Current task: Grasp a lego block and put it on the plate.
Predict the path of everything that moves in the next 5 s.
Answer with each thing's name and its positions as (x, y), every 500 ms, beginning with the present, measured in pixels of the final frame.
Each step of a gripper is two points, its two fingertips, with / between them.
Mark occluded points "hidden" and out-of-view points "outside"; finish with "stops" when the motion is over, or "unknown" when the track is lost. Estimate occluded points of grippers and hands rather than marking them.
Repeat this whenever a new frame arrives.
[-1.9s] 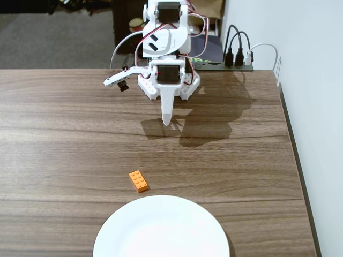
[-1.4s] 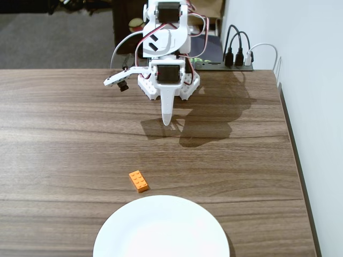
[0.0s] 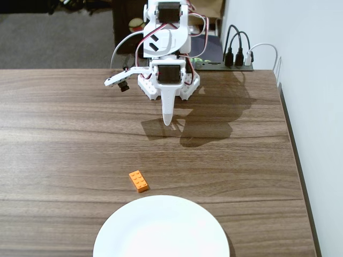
gripper: (167, 124)/(167, 124) (162, 124)/(162, 124) (139, 125)/(139, 125) (114, 129)/(114, 129) (92, 139)/(93, 139) (114, 154)/(114, 154) (125, 149)/(125, 149) (117, 158)/(135, 155) (116, 183)/(136, 179) (128, 184)/(147, 179) (126, 186)/(144, 182)

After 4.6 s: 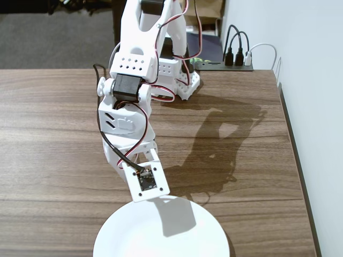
orange lego block: hidden hidden hidden hidden hidden hidden (168, 219) (163, 228) stops
gripper: (128, 184)/(147, 179) (125, 187)/(141, 183) (126, 188)/(139, 185) (130, 187)/(136, 186) (141, 186)/(148, 186) (162, 215)/(169, 216) (165, 222)/(171, 223) (159, 227)/(168, 228) (159, 222)/(176, 226) (158, 166)/(172, 169) (162, 136)/(162, 136)

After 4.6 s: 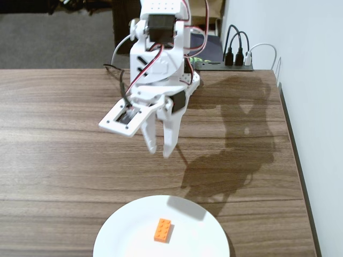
gripper: (155, 156)/(164, 159) (165, 134)/(165, 134) (167, 130)/(167, 130) (165, 130)/(165, 131) (164, 127)/(164, 127) (164, 124)/(164, 124) (164, 124)/(164, 124) (164, 124)/(164, 124) (164, 124)/(164, 124) (165, 124)/(165, 124) (167, 124)/(167, 124)

